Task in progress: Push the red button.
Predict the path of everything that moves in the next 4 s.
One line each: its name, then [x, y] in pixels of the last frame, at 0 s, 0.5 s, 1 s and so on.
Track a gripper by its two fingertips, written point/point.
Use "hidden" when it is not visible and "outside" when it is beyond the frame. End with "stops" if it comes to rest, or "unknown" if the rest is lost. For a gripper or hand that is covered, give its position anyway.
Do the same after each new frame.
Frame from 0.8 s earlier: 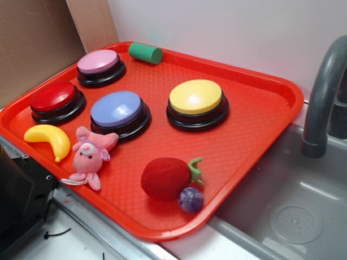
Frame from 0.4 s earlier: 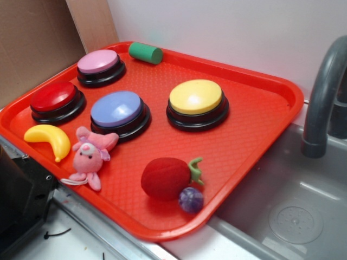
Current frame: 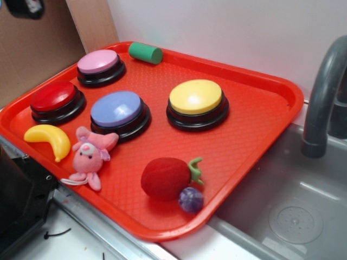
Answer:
robot's right gripper: [0, 11]/[36, 16] [23, 59]/[60, 63] [38, 89]/[72, 95] [32, 85]/[66, 92] [26, 52]/[61, 60] [22, 36]/[57, 43] [18, 25]/[54, 32] [13, 16]/[50, 22] [7, 5]/[45, 12]

